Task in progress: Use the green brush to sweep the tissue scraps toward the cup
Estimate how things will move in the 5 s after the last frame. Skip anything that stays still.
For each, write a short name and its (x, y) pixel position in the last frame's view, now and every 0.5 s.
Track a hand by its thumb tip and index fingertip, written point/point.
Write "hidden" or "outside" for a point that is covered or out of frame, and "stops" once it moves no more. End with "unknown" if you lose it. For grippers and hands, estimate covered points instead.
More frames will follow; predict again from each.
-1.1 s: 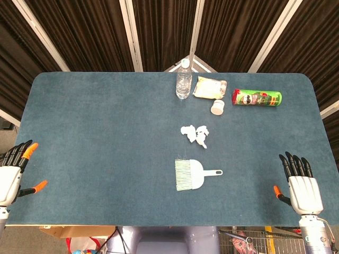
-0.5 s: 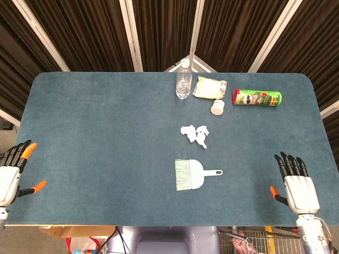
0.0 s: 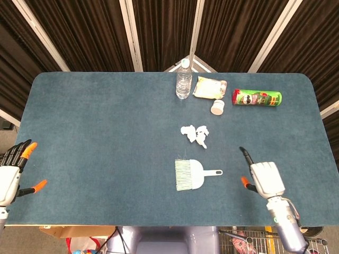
green hand brush: (194, 174) (194, 174) (194, 174) (194, 174) (195, 175) (193, 173) (191, 157) (192, 143) (203, 131) (234, 125) (225, 117)
crumpled white tissue scrap: (193, 133) (193, 133) (193, 133) (193, 133) (193, 133) (193, 133) (193, 133) hidden hidden (213, 123) (220, 125)
curved white tissue scrap: (202, 136) (202, 136) (202, 136) (202, 136) (202, 136) (202, 136) (202, 136) (202, 136) (206, 139) (221, 136) (216, 140)
right robot hand: (243, 177)/(240, 148) (220, 182)/(217, 165) (214, 181)/(212, 165) (213, 178)/(212, 164) (212, 178)/(212, 167) (211, 173)/(211, 163) (210, 156)/(210, 146) (209, 144)/(209, 133) (218, 132)/(219, 121) (246, 125)/(247, 114) (240, 118)/(241, 106)

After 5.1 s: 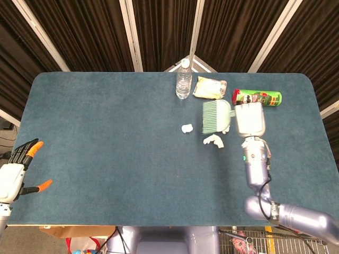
green hand brush: (221, 116) (199, 126) (201, 128) (229, 124) (233, 121) (215, 122) (209, 126) (225, 124) (240, 123) (228, 146) (217, 168)
small white tissue scrap: (187, 128) hidden (192, 127) (199, 124) (203, 121) (203, 121) hidden hidden (222, 119) stops
crumpled white tissue scrap: (221, 125) (221, 125) hidden (235, 123) hidden hidden (239, 125) (239, 125) hidden (239, 125) (239, 125)
curved white tissue scrap: (214, 141) (214, 141) (214, 141) (223, 139) hidden hidden hidden hidden (226, 127) stops
right robot hand: (237, 116)/(238, 105) (212, 126)/(211, 113) (213, 127)/(212, 115) (240, 124)/(240, 112) (243, 121)/(244, 108) (227, 121)/(226, 109) (219, 124)/(219, 113) (235, 123)/(235, 111) (253, 123)/(254, 111) (246, 147)/(247, 135) (237, 166)/(236, 153)

